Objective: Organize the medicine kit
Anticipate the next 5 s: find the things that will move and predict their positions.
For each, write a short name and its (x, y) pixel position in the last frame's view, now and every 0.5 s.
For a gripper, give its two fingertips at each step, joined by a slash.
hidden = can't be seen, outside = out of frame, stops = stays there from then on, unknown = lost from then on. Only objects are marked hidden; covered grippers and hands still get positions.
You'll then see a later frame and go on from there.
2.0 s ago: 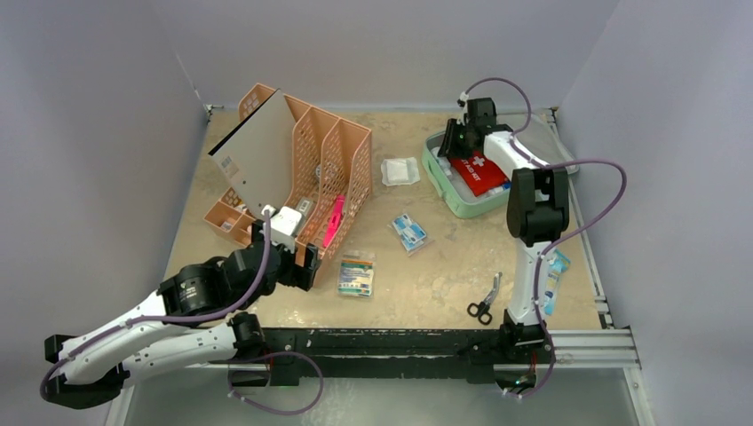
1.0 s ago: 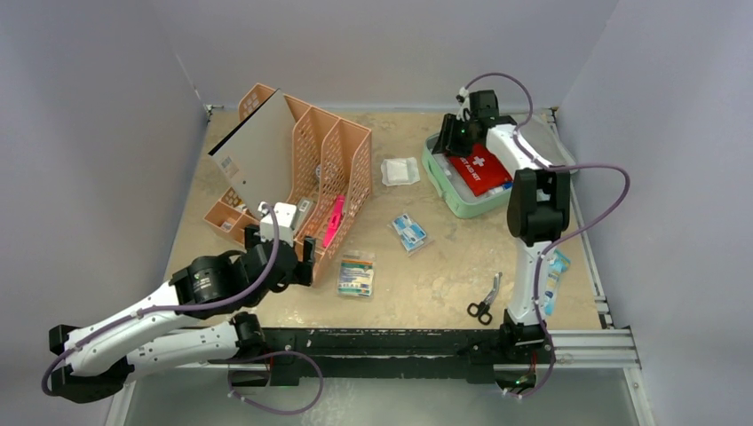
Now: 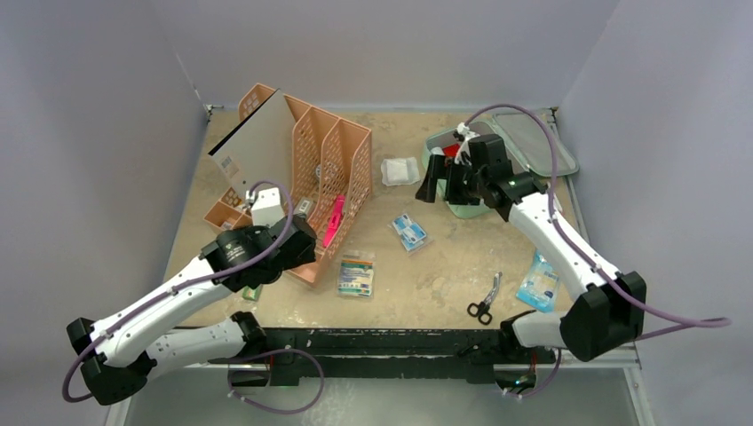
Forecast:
brown bottle with orange cap: hidden (548, 224) (548, 224) (548, 224) (548, 224) (547, 223) (546, 218) (530, 191) (489, 172) (470, 174) (463, 180)
robot's left gripper: (263, 255)/(304, 247) (282, 243)/(320, 245) (288, 241)/(324, 255) (293, 240)/(327, 258) (298, 239)/(330, 258) (296, 238)/(328, 258) (293, 238)/(326, 257) (297, 241)/(328, 258) (293, 242)/(324, 258) (287, 244)/(319, 259) (286, 244)/(319, 258)
robot's right gripper: (419, 194)/(449, 196) (491, 188)/(525, 202) (534, 189)/(561, 199) (546, 197)/(568, 208) (546, 203)/(565, 212) (545, 208)/(564, 217) (550, 213)/(558, 217) (537, 180)/(546, 184) (493, 159)/(501, 161) (471, 163)/(478, 165) (466, 175)/(473, 177)

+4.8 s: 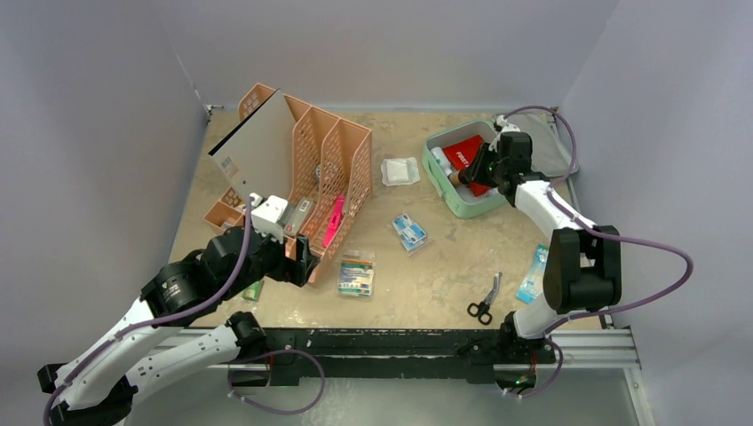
robot's right gripper: (467, 172)/(474, 174) (465, 179)/(472, 180) (465, 188)/(481, 191) (465, 186)/(480, 187) (460, 191)/(468, 191) (457, 186)/(468, 187) (457, 153)/(467, 155) (454, 150)/(456, 151) (439, 151)/(441, 152) (443, 149)/(450, 151) (450, 168)/(460, 169)

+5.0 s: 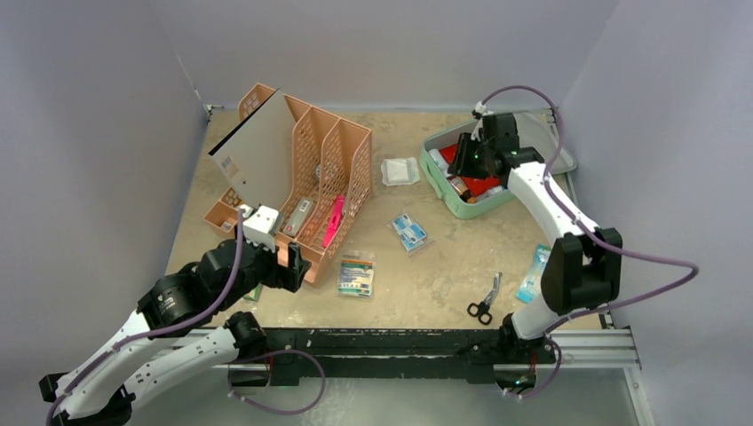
robot's right gripper: (449, 170)/(459, 172) (423, 212)/(434, 211) (398, 233)/(411, 227) (396, 237)/(408, 229) (405, 231)/(405, 231) (406, 217)/(406, 217) (437, 168)/(437, 168) (461, 142)/(461, 142) (470, 141)/(470, 141) (470, 145)/(470, 145) (472, 144)/(476, 141)

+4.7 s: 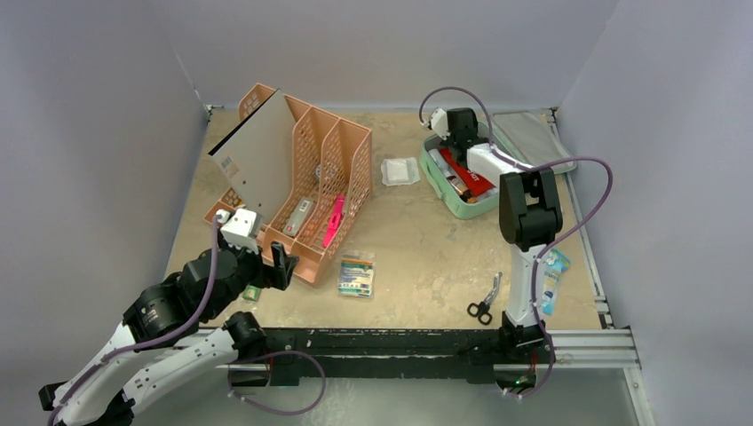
white gauze packet: (400, 171) (400, 171) (400, 171) (400, 171) (400, 171) (400, 177) (399, 194) (399, 211) (399, 224) (398, 231) (398, 234)
robot's right gripper: (473, 145)/(474, 144) (467, 134)/(473, 130) (437, 139)/(448, 137) (402, 167)/(408, 165) (399, 158)/(399, 158) (398, 167)/(398, 167) (402, 179)/(402, 179) (401, 203)/(401, 203) (400, 233)/(400, 233) (404, 230)/(414, 231) (405, 237)/(414, 245)

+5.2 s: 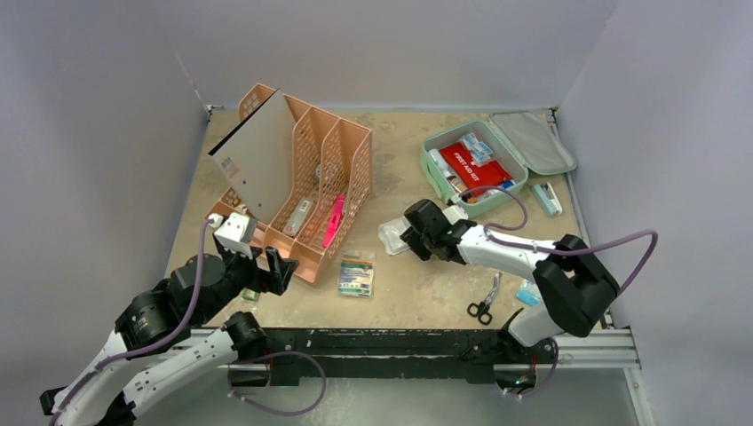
white gauze packet: (398, 234) (398, 234) (407, 209) (416, 184) (442, 158) (458, 153) stops
robot's right gripper: (404, 237)/(412, 246) (404, 241)/(409, 246) (409, 238)/(409, 238) (408, 202)/(408, 202) (463, 157)/(463, 157) (472, 144)/(472, 144) (471, 155)/(471, 155) (470, 151)/(470, 151) (473, 144)/(473, 144) (468, 145)/(475, 139) (460, 132)/(479, 129)

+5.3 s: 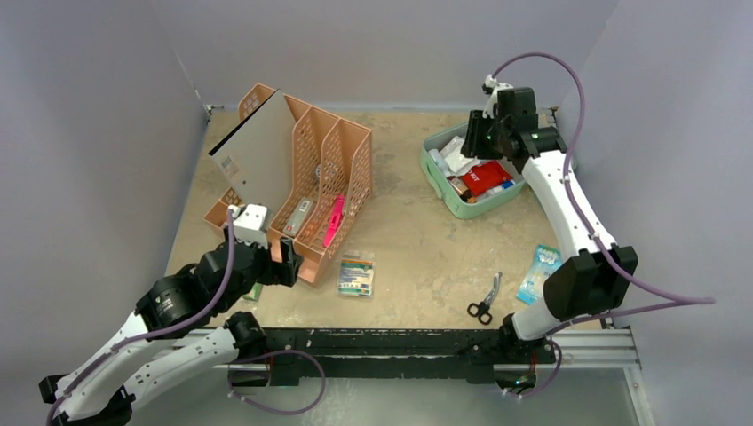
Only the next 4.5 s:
robot's left gripper: (267, 248)/(302, 256) (263, 249)/(297, 256) (258, 249)/(292, 255) (259, 249)/(294, 255) (259, 249)/(294, 255) (259, 249)/(293, 255) (258, 249)/(292, 256) (255, 249)/(289, 255) (250, 250)/(283, 254) (247, 251)/(281, 254)
robot's right gripper: (464, 150)/(475, 150) (463, 140)/(463, 140) (467, 141)/(467, 141) (466, 149)/(466, 149) (477, 140)/(483, 140) (466, 181)/(479, 183) (417, 232)/(429, 228) (370, 282)/(376, 265) (364, 304)/(364, 284) (357, 296)/(357, 281)

